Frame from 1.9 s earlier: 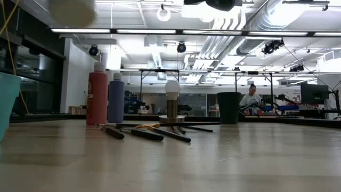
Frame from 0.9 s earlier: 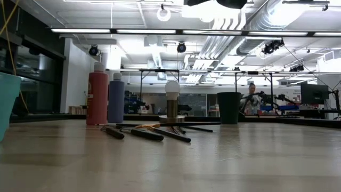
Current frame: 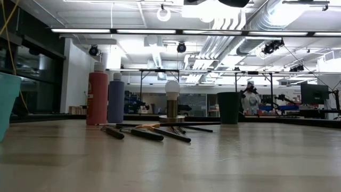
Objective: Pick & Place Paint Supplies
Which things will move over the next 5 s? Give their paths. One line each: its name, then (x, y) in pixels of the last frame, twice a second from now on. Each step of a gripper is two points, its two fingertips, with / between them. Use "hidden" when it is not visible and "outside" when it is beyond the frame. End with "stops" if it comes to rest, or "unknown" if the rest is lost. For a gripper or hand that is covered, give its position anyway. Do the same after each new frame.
robot's left gripper: outside outside outside outside outside outside (128, 6)/(132, 2) (123, 13)/(128, 10) (112, 43)/(118, 41) (97, 61)/(109, 59) (95, 71)/(106, 70)
robot's right gripper: outside/(189, 0) outside/(189, 0) outside outside (241, 11)/(242, 34) (252, 33)/(251, 51) (258, 49)/(256, 65) (265, 41)/(260, 59) (273, 42)/(267, 60) (272, 43)/(268, 61) (271, 49)/(268, 66)

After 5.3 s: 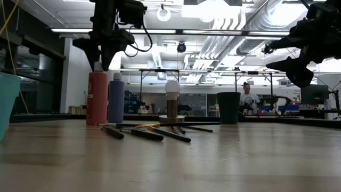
red paint bottle: (97, 96) (99, 93) (106, 72) (99, 51) (74, 29) (6, 21) hidden hidden hidden hidden hidden
robot's left gripper: (95, 71)/(105, 70) (96, 71)/(102, 70) (104, 53)/(109, 51) (105, 22)/(106, 16) outside outside outside outside outside outside outside

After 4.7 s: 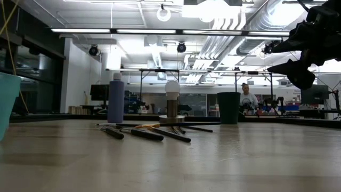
purple paint bottle: (116, 99) (116, 99) (116, 99) (116, 99) (116, 99) (116, 99) (116, 99) (116, 99) (118, 97) (124, 78) (92, 43)
robot's left gripper: outside outside outside (110, 41)/(120, 40) (115, 66)/(126, 67) (112, 74)/(125, 74) (111, 79)/(121, 79) (113, 80)/(119, 80) (115, 77)/(120, 76) (120, 58)/(122, 56) (105, 9)/(100, 2)

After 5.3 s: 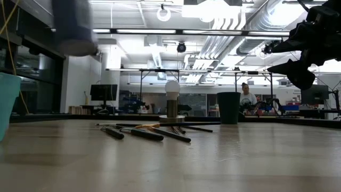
purple paint bottle: (73, 21) (7, 22) hidden hidden hidden hidden hidden hidden hidden hidden hidden
robot's left gripper: outside outside outside outside outside outside outside outside outside (154, 31)/(155, 25) (159, 85)/(164, 82)

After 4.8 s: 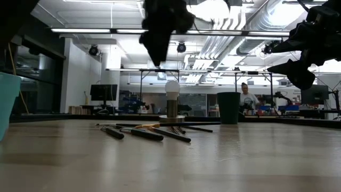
black paintbrush with wide orange bristles: (177, 124) (177, 124) (177, 124) (177, 124) (177, 124) (176, 120) (171, 99) (186, 74) (197, 63) (217, 43) (239, 19)
robot's left gripper: (157, 67)/(162, 62) (157, 100)/(162, 98) (158, 111)/(162, 110) (155, 123)/(158, 124) (156, 126)/(158, 128) (156, 127)/(156, 127) (147, 103)/(147, 103) (171, 73)/(170, 73) (179, 67)/(179, 67) (196, 48)/(196, 49) (230, 17)/(230, 17)
robot's right gripper: (272, 53)/(269, 70) (272, 53)/(269, 70) (272, 53)/(269, 70) (272, 53)/(269, 70) (272, 53)/(269, 70) (272, 53)/(269, 70) (272, 54)/(268, 69) (268, 27)/(262, 45) (256, 23)/(251, 40) (248, 16)/(249, 33) (251, 7)/(254, 23)

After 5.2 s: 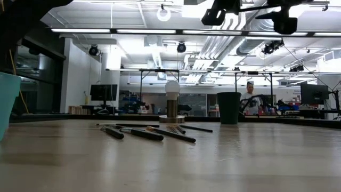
black paintbrush with wide orange bristles: (247, 10) (247, 10) (248, 10) (247, 14) (239, 29) (232, 45) (227, 61) (226, 78) (226, 94) (225, 101) (225, 101)
robot's left gripper: (236, 12)/(235, 12) (237, 11)/(236, 11) (237, 11)/(237, 11) (240, 8)/(238, 14) (214, 17)/(215, 25) (192, 47)/(196, 48) (206, 44)/(208, 40) (212, 36)/(215, 30) (207, 26)/(210, 20) (207, 6)/outside (225, 20)/(232, 12)
robot's right gripper: outside/(255, 18) (246, 0)/(246, 20) (239, 9)/(239, 15) (238, 11)/(238, 12) (234, 33)/(234, 34) (225, 46)/(225, 46) (223, 67)/(223, 68) (223, 75)/(224, 76) (223, 79)/(225, 80) (227, 59)/(229, 61) (235, 35)/(237, 38)

